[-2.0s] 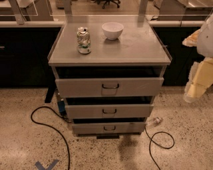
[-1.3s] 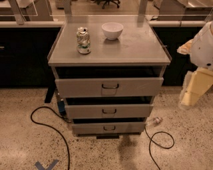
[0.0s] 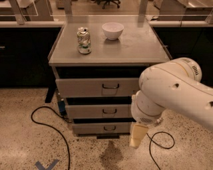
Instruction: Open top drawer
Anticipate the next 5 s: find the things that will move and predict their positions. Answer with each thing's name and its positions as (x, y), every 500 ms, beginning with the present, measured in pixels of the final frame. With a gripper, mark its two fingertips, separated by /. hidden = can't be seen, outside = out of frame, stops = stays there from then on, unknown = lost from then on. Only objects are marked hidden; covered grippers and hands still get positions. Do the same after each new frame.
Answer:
robot gripper with yellow fingers: (134, 96)/(133, 146) (134, 95)/(134, 144) (139, 92)/(138, 135) (136, 83)/(136, 121) (132, 84)/(132, 121) (128, 79)/(125, 115) (127, 78)/(124, 114) (127, 78)/(125, 112) (126, 76)/(124, 110) (124, 75)/(121, 107) (123, 76)/(120, 103)

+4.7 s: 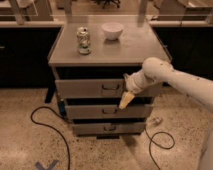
grey top drawer with metal handle: (110, 88) (110, 88) (110, 89) (110, 90) (110, 91) (110, 92) (110, 93) (110, 94) (110, 96) stops
robot gripper with yellow fingers: (124, 75)/(121, 108) (123, 76)/(119, 101) (122, 78)/(119, 95) (121, 79)/(120, 90) (121, 80)/(120, 90) (120, 83)/(119, 90) (120, 85)/(119, 92) (121, 87)/(120, 94) (122, 90)/(122, 96) (123, 92)/(123, 96) (124, 92)/(124, 96)

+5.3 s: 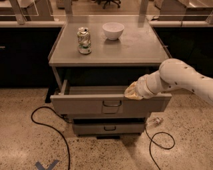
robot gripper with yellow fingers: (125, 93)/(125, 96) (124, 93)/(124, 96) (126, 86)/(125, 103) (128, 78)/(127, 111) (130, 76)/(129, 113) (132, 80)/(130, 113) (131, 83)/(129, 111) (129, 89)/(128, 105) (129, 91)/(128, 102) (129, 94)/(128, 101) (129, 95)/(128, 103)

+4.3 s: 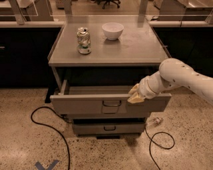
grey top drawer with metal handle: (110, 97) (110, 98) (110, 99) (111, 101) (111, 102) (111, 103) (111, 104) (111, 106) (111, 107) (111, 108) (111, 110)
robot gripper with yellow fingers: (129, 93)/(128, 101) (129, 95)/(128, 103) (129, 97)/(129, 105) (130, 99)/(129, 108) (131, 102)/(130, 111) (131, 104)/(131, 113) (132, 106)/(131, 115) (132, 108)/(131, 118) (133, 111)/(131, 121) (133, 114)/(132, 124) (134, 117)/(132, 126)

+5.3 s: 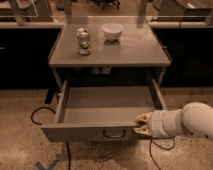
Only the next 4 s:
grey top drawer with metal handle: (112, 112) (112, 113) (111, 114) (111, 115) (112, 117) stops
robot gripper with yellow fingers: (135, 120)/(134, 129) (136, 123)/(134, 132) (136, 125)/(135, 135) (136, 128)/(135, 138) (136, 132)/(136, 141) (136, 133)/(136, 142) (136, 133)/(136, 142) (138, 128)/(137, 147) (143, 114)/(141, 161)

